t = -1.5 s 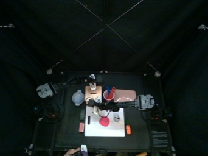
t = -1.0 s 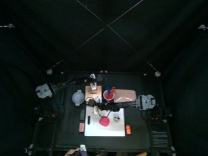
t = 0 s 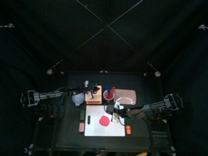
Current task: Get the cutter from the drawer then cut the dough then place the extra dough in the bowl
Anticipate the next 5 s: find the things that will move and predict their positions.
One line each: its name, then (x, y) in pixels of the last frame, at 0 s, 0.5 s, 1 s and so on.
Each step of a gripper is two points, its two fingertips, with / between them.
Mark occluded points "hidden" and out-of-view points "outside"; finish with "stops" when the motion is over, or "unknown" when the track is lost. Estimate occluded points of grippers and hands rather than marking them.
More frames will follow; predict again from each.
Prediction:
robot's left gripper: (99, 87)/(99, 89) (96, 101)/(97, 103) (94, 109)/(95, 111) (95, 111)/(96, 114) (95, 111)/(95, 113) (94, 110)/(95, 112) (93, 110)/(93, 112) (93, 110)/(93, 112) (92, 110)/(93, 112) (93, 111)/(93, 113) (94, 113)/(94, 116)
robot's right gripper: (105, 113)/(105, 112) (113, 119)/(113, 116) (115, 122)/(117, 115) (116, 123)/(117, 116) (115, 121)/(116, 116) (112, 121)/(112, 118) (103, 124)/(104, 120) (103, 122)/(103, 119) (102, 122)/(103, 119) (103, 123)/(104, 118) (103, 123)/(103, 116)

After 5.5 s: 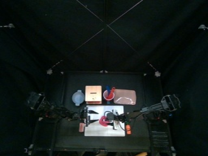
robot's left gripper: (96, 113)/(96, 121) (98, 113)/(98, 121) (99, 112)/(99, 120) (98, 112)/(98, 120) (99, 115)/(99, 123) (101, 117)/(101, 124) (102, 117)/(102, 124) (102, 117)/(102, 123) (102, 118)/(102, 123) stops
robot's right gripper: (106, 126)/(105, 119) (110, 121)/(109, 114) (111, 125)/(110, 119) (108, 123)/(108, 117) (107, 126)/(107, 119) (107, 126)/(107, 119) (106, 125)/(107, 119) (106, 125)/(106, 119) (106, 123)/(106, 120) (107, 124)/(107, 121) (107, 124)/(107, 121)

